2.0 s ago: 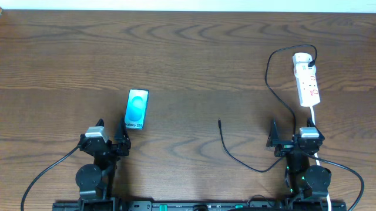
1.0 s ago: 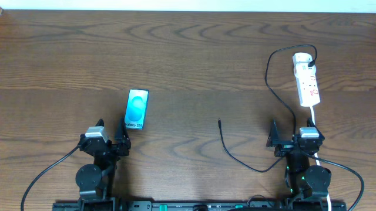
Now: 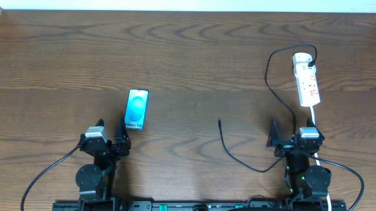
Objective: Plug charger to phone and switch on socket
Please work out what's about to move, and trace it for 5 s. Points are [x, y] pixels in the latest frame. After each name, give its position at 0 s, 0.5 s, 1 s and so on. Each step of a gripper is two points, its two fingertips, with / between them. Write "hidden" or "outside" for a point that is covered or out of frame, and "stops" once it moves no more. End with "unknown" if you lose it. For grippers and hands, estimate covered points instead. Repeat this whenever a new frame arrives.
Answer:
robot's left gripper: [104, 121]/[123, 121] [104, 121]/[123, 121] [104, 120]/[123, 120] [94, 86]/[116, 86] [108, 85]/[127, 84] [108, 91]/[136, 88] [109, 95]/[137, 94] [115, 103]/[144, 102] [120, 108]/[146, 108] [121, 105]/[147, 105] [121, 104]/[147, 104]

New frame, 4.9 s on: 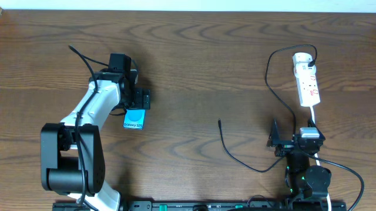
blue Galaxy phone: [136, 109] [136, 109] [136, 109] [136, 109] [137, 109] [138, 109] [138, 109] [138, 108] [139, 106] [143, 97] [148, 80]
robot's left gripper: [121, 104]/[147, 104] [122, 107]/[148, 107] [124, 107]/[149, 107] [127, 108]/[152, 109] [128, 109]/[152, 109] [130, 109]/[149, 109] [131, 108]/[148, 109] [131, 108]/[148, 108] [131, 107]/[149, 108] [131, 91]/[150, 91] [152, 92]/[163, 79]

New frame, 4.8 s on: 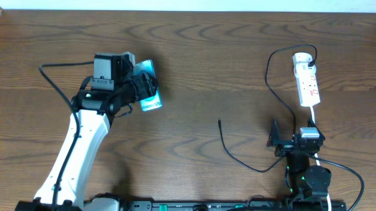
blue Galaxy phone: [148, 85] [149, 72] [150, 60] [148, 63] [136, 91] [130, 110] [130, 115] [131, 115] [133, 114] [140, 111] [146, 109]
robot's left gripper: [141, 87]/[158, 82] [153, 86]/[151, 64] [154, 64]/[146, 39] [154, 66]/[146, 42] [129, 105]/[133, 85] [121, 119]/[133, 103] [122, 122]/[133, 106] [124, 120]/[135, 104] [126, 121]/[137, 104] [138, 120]/[141, 101] [146, 120]/[144, 101]
robot's right gripper: [274, 120]/[307, 119] [274, 120]/[307, 119] [274, 120]/[307, 119] [274, 120]/[307, 119] [274, 120]/[307, 119] [274, 120]/[307, 119] [277, 115]/[311, 115] [263, 97]/[294, 93] [212, 72]/[217, 76] [169, 99]/[180, 101] [156, 105]/[168, 106]

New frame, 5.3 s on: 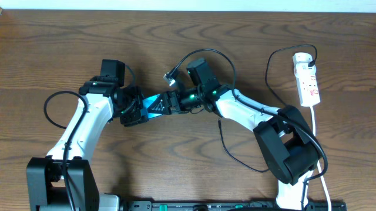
blue Galaxy phone: [148, 108] [150, 109] [151, 112] [152, 115] [152, 115] [152, 115] stops
robot's left gripper: [147, 119]/[145, 100] [152, 120]/[149, 102] [155, 122]/[152, 103] [151, 125]/[149, 106] [150, 125]/[148, 106] [150, 126]/[148, 107] [151, 126]/[149, 107] [151, 125]/[150, 107] [151, 125]/[150, 107] [151, 125]/[150, 107] [152, 128]/[150, 103]
robot's right gripper: [148, 110]/[161, 111] [149, 109]/[158, 110] [149, 111]/[156, 112] [148, 112]/[155, 113] [148, 114]/[155, 115] stops

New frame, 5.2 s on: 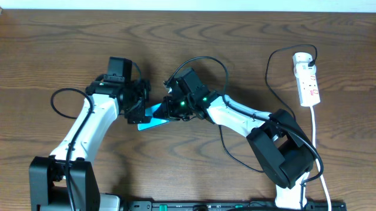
blue Galaxy phone: [155, 116] [187, 85] [181, 66] [160, 56] [157, 52] [153, 49] [153, 48] [153, 47] [143, 49] [132, 52] [146, 58]
robot's left gripper: [152, 116]/[152, 90] [152, 92]/[156, 67] [157, 68]/[163, 50] [159, 60]/[166, 43] [154, 53]/[160, 34] [150, 44]/[153, 33] [150, 40]/[150, 39] [150, 40]/[150, 39] [131, 41]/[131, 40] [129, 43]/[129, 42] [151, 52]/[151, 52]
robot's right gripper: [155, 115]/[155, 115] [189, 84]/[189, 84] [184, 48]/[184, 48] [160, 55]/[160, 55] [160, 54]/[160, 54] [156, 51]/[156, 51] [156, 49]/[156, 49] [155, 38]/[154, 63] [175, 34]/[176, 55] [206, 66]/[217, 85] [229, 96]/[254, 105]

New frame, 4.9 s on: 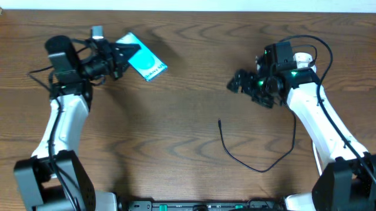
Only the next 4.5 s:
blue Galaxy phone: [141, 57] [166, 64] [166, 67] stops
robot's left gripper: [141, 49]/[141, 48] [167, 57]/[167, 57] [168, 59]/[168, 59] stops
robot's right gripper: [228, 87]/[251, 98] [228, 113]/[255, 115] [217, 127]/[240, 126] [212, 127]/[230, 127] [212, 127]/[227, 128] [215, 127]/[227, 127] [216, 128]/[227, 129] [218, 130]/[226, 130] [218, 129]/[224, 129] [219, 128]/[222, 128]

